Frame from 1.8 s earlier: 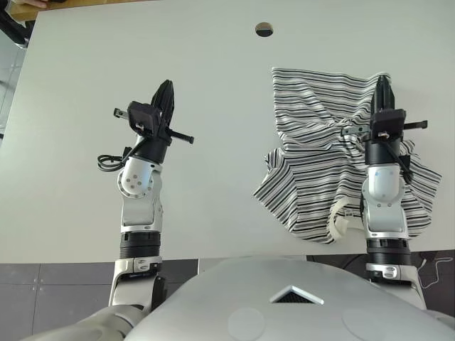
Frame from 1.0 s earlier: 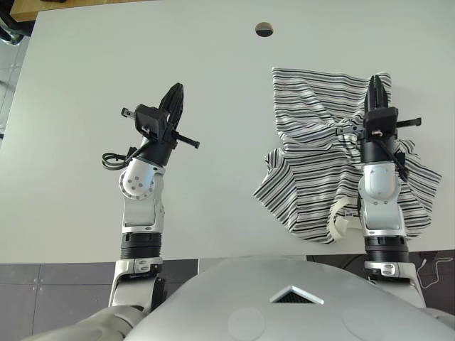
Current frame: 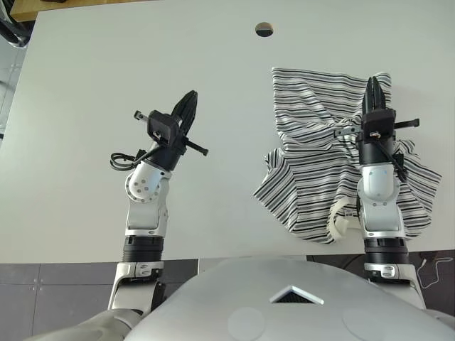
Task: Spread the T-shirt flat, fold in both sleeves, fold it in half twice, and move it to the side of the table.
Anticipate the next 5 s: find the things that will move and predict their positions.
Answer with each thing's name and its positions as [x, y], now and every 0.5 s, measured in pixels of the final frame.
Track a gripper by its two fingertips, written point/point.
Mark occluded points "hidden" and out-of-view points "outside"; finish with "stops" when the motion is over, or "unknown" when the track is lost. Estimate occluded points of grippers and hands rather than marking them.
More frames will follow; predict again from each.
striped T-shirt: [343, 161] [343, 161] [325, 158] [303, 159] [303, 158] [264, 135] [253, 129] [253, 130] [254, 131] [254, 131] [259, 129]
left gripper: [193, 90]/[197, 92] [300, 184]/[301, 187] [258, 177]/[259, 180] [251, 139]/[251, 143] [281, 88]/[282, 91] [225, 80]/[225, 83] [205, 44]/[207, 48] [178, 111]/[179, 114] [166, 170]/[166, 173] [169, 168]/[169, 170] [209, 174]/[209, 177]
right gripper: [370, 77]/[375, 76] [371, 66]/[375, 66] [362, 64]/[366, 64] [368, 65]/[373, 65] [363, 70]/[368, 70] [361, 69]/[365, 69] [368, 70]/[371, 70] [378, 78]/[382, 78] [386, 85]/[390, 85] stops

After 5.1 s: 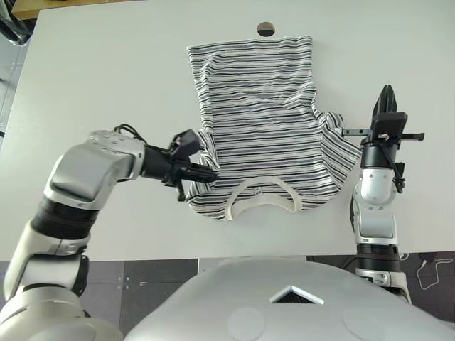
striped T-shirt: [261, 129] [263, 129] [263, 127] [263, 127] [263, 126] [260, 125] [258, 125] [257, 125] [257, 125] [257, 125] [252, 153]
left gripper: [218, 175]/[218, 178] [239, 156]/[243, 164] [235, 146]/[240, 153] [236, 143]/[242, 149] [238, 146]/[243, 151] [239, 146]/[241, 150] [232, 145]/[235, 152] [214, 159]/[217, 175] [210, 179]/[209, 204] [225, 185]/[221, 199] [212, 220]/[210, 225]
right gripper: [386, 85]/[390, 85] [352, 158]/[370, 153] [348, 154]/[363, 148] [353, 150]/[363, 147] [352, 142]/[359, 140] [326, 146]/[331, 142] [298, 159]/[305, 151] [300, 178]/[313, 161] [320, 200]/[331, 170] [307, 193]/[312, 175] [312, 222]/[312, 213]

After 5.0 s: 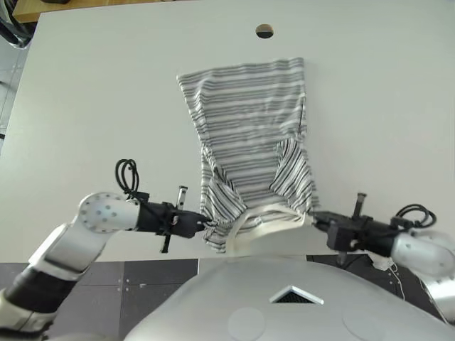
striped T-shirt: [252, 153] [252, 143] [250, 119] [248, 118] [247, 117] [245, 130] [243, 163] [241, 168] [241, 168] [244, 167] [245, 171]
left gripper: [212, 220]/[210, 225] [200, 170]/[200, 179] [195, 95]/[197, 103] [210, 118]/[212, 124] [225, 141]/[227, 146] [226, 152]/[227, 156] [205, 146]/[205, 149] [196, 128]/[196, 134] [192, 191]/[189, 207] [210, 202]/[206, 215] [207, 208]/[204, 213]
right gripper: [312, 222]/[312, 213] [316, 174]/[313, 163] [290, 98]/[293, 88] [291, 97]/[294, 90] [292, 97]/[295, 91] [284, 134]/[286, 129] [262, 226]/[262, 222] [267, 215]/[267, 203] [304, 227]/[302, 207] [277, 226]/[274, 208] [282, 215]/[279, 210]

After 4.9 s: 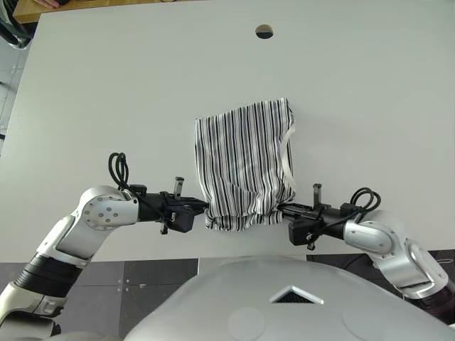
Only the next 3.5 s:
striped T-shirt: [245, 166] [245, 190] [244, 166] [245, 146] [250, 141] [246, 141] [331, 98] [400, 104]
left gripper: [210, 205]/[207, 210] [197, 222]/[195, 228] [194, 166]/[196, 172] [189, 116]/[194, 121] [181, 96]/[181, 99] [188, 97]/[188, 101] [190, 98]/[191, 102] [192, 99]/[192, 102]
right gripper: [279, 212]/[277, 206] [291, 230]/[288, 224] [290, 178]/[292, 168] [292, 129]/[298, 118] [293, 109]/[296, 103] [239, 156]/[240, 151] [319, 114]/[323, 109] [359, 66]/[371, 61]

